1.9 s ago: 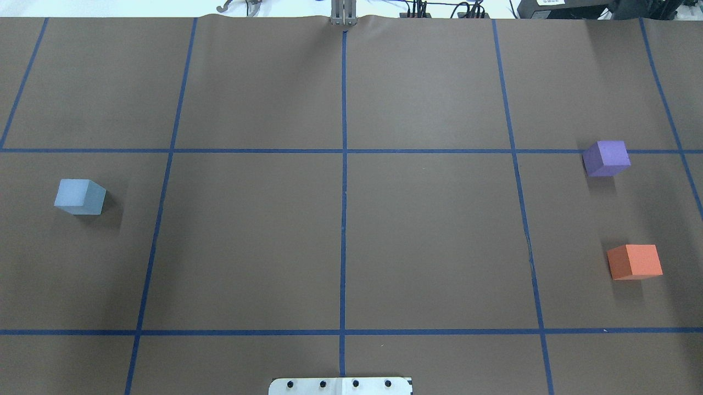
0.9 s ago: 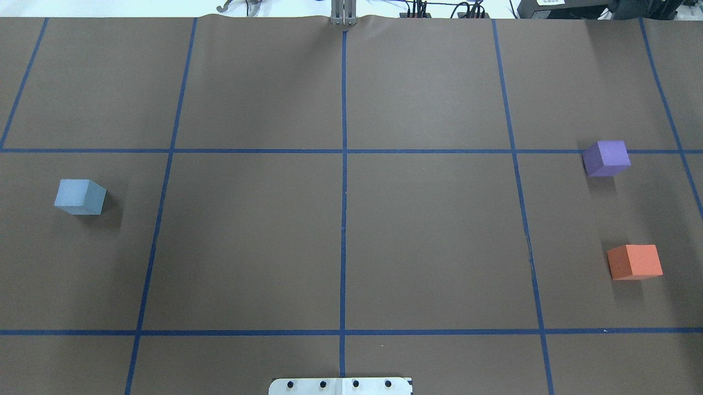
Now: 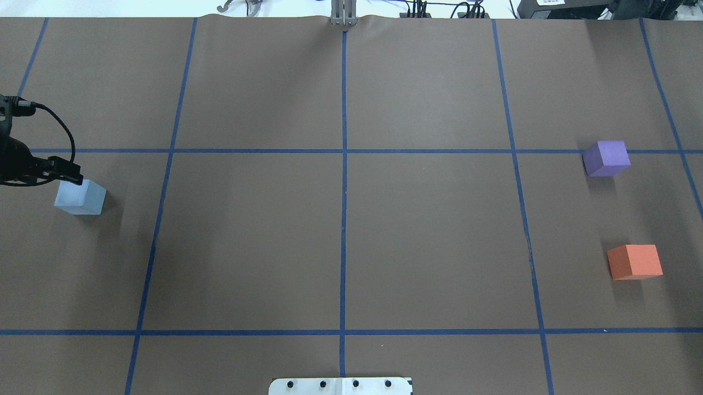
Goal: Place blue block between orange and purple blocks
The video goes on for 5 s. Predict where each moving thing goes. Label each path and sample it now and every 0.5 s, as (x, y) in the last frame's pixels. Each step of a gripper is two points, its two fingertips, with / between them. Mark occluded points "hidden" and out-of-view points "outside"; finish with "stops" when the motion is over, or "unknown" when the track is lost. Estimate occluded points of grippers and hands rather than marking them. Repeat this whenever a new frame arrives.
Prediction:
light blue block: (80, 196) (81, 196) (82, 196) (84, 196) (94, 193) (179, 182) (273, 178) (342, 184) (349, 188) stops
robot's left gripper: (35, 179)/(78, 180) (49, 187)/(89, 188) (55, 186)/(95, 188) (63, 196)/(102, 199) (78, 198)/(103, 200) (150, 174)/(178, 172) (280, 182)/(307, 177) (329, 186)/(353, 183) (327, 189)/(367, 185) (296, 165)/(336, 162) (168, 130)/(209, 129)
robot's right gripper: outside outside outside outside outside outside outside outside (702, 131)/outside (521, 104)/(575, 114) (425, 151)/(480, 153)

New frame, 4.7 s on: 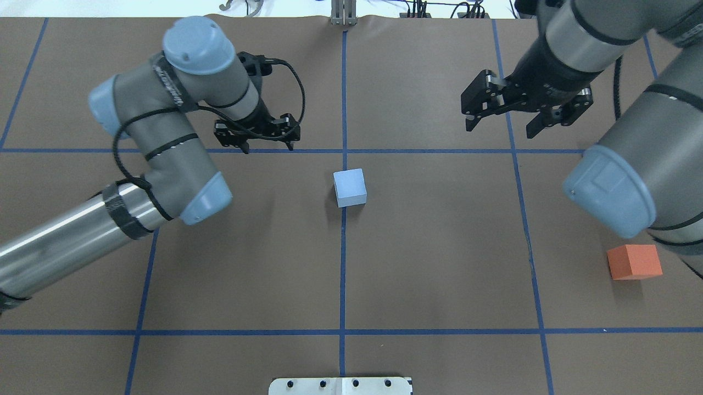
light blue block: (350, 188) (350, 188) (350, 188) (350, 188) (350, 188) (348, 188) (379, 179) (506, 160) (594, 156) (620, 167) (625, 182)
robot's left gripper: (248, 149)/(288, 147) (110, 117)/(151, 119) outside/(38, 103) outside outside outside outside outside outside outside outside
robot's right gripper: (471, 126)/(527, 132) (395, 164)/(446, 163) (341, 173)/(386, 171) (324, 174)/(365, 170) (328, 185)/(367, 178) (333, 196)/(363, 190) (365, 184)/(392, 180) (489, 166)/(521, 164) (578, 158)/(610, 157) (618, 173)/(648, 171) (619, 187)/(647, 185)

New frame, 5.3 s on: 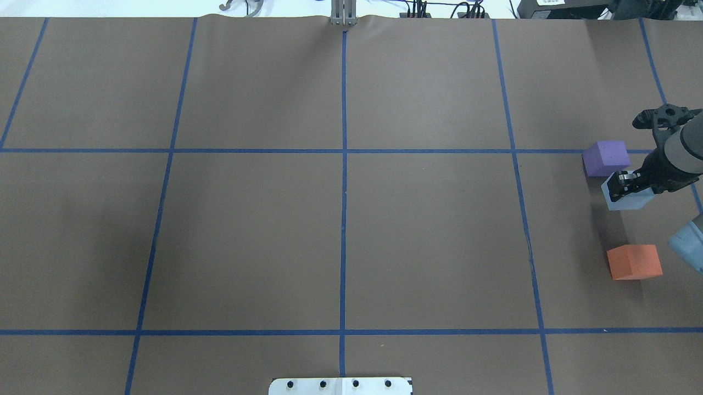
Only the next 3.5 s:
light blue block: (627, 191) (623, 202) (619, 210) stops
robot's right gripper: (613, 197)/(641, 195) (607, 212)/(634, 210) (603, 215)/(635, 212) (607, 192)/(651, 189) outside outside outside outside

